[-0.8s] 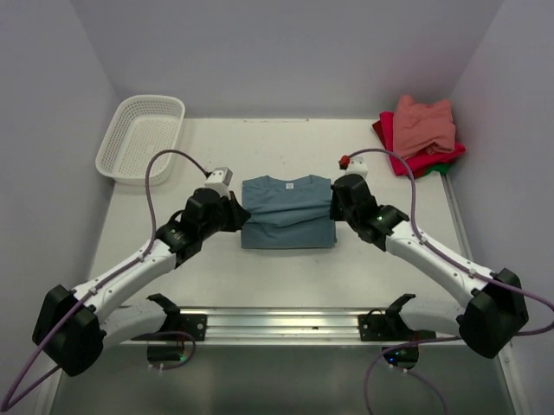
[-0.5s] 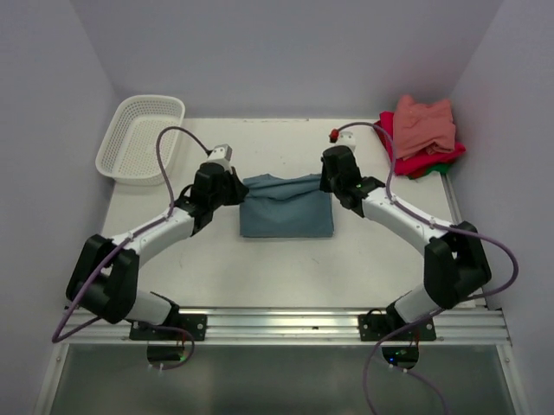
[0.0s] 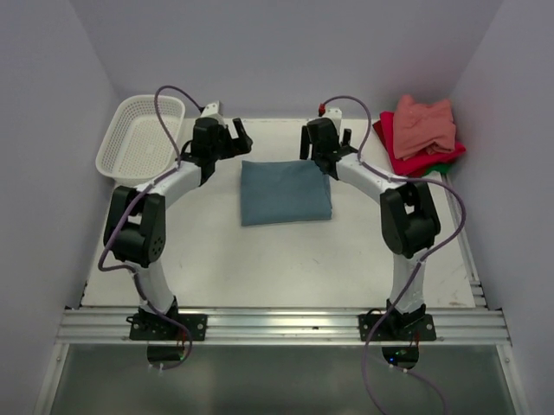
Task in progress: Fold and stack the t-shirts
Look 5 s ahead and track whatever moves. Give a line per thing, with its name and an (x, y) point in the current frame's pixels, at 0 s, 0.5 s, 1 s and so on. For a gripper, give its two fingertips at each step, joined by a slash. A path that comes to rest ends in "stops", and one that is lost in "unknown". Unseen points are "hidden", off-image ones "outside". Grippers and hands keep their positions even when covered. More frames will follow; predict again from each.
blue t-shirt: (286, 192) (286, 192) (286, 192) (286, 190) (276, 191) (295, 186) (361, 129) (411, 103) (415, 117) (431, 88) (428, 97)
robot's left gripper: (227, 147)/(251, 142) (249, 178)/(266, 176) (278, 184)/(278, 184) (280, 196)/(280, 196) (279, 197)/(279, 197) (252, 171)/(266, 168) (238, 200)/(254, 198) (236, 217)/(251, 216) (241, 224)/(255, 221) stops
robot's right gripper: (310, 150)/(338, 152) (322, 179)/(348, 183) (316, 191)/(339, 198) (304, 187)/(323, 194) (286, 199)/(287, 200) (308, 183)/(311, 185) (365, 111)/(367, 114) (426, 95)/(427, 98) (416, 126)/(417, 129) (432, 77)/(433, 79) (429, 88)/(430, 90)

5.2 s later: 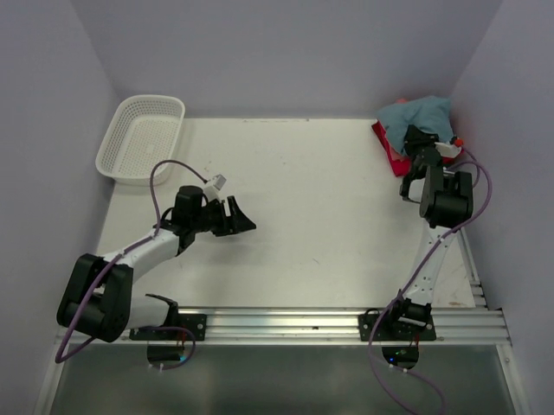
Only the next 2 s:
robot's left gripper: (242, 228)/(255, 226) (242, 229)/(256, 227) (243, 225)/(257, 223) (227, 210)/(248, 210) (193, 200)/(220, 196)
robot's right gripper: (411, 127)/(412, 129) (410, 130)/(417, 150) (391, 135)/(406, 154) (317, 177)/(340, 178) (305, 206)/(329, 200)

